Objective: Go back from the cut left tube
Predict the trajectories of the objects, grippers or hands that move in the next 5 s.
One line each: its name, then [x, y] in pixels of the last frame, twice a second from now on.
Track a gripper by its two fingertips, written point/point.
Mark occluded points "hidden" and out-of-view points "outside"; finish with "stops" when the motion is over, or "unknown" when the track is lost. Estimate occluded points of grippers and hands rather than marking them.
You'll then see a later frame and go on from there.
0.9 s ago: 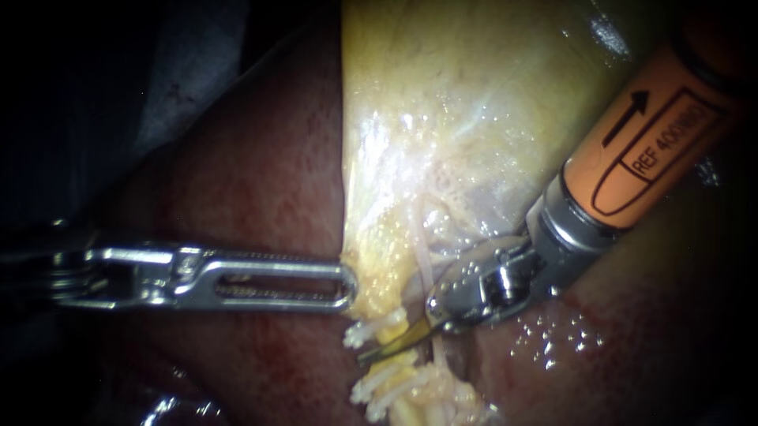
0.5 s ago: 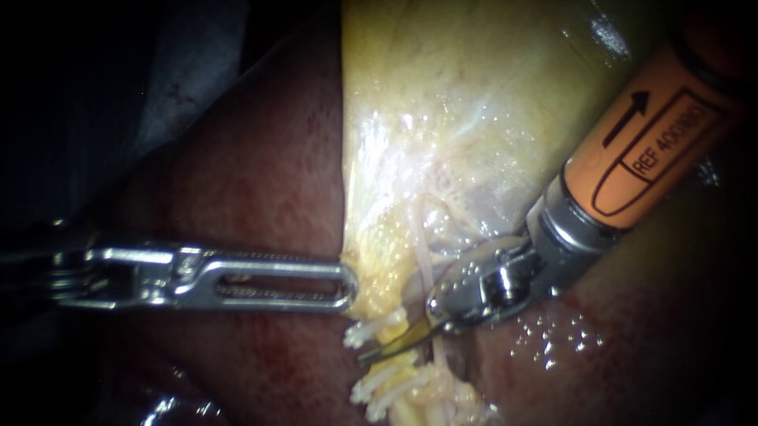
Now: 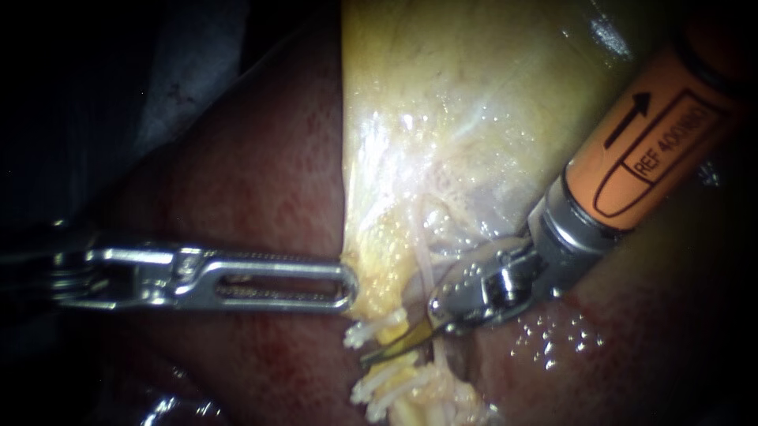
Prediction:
yellow-green gallbladder: [471, 137] [471, 137] [471, 137] [471, 137] [471, 137] [472, 137] [477, 135] [484, 131] [491, 127] stops
left gripper: [356, 289]/[353, 280] [356, 289]/[353, 280] [355, 288]/[352, 280] [353, 288]/[349, 279] [354, 288]/[350, 279] [356, 286]/[352, 278] [366, 278]/[362, 270] [384, 264]/[380, 255] [401, 250]/[396, 242] [406, 241]/[401, 234] [411, 237]/[406, 230]
right gripper: [361, 360]/[364, 364] [362, 356]/[367, 374] [373, 350]/[381, 378] [398, 340]/[411, 373] [470, 283]/[492, 335] [534, 235]/[563, 301] [566, 213]/[599, 285] [571, 213]/[605, 284] stops

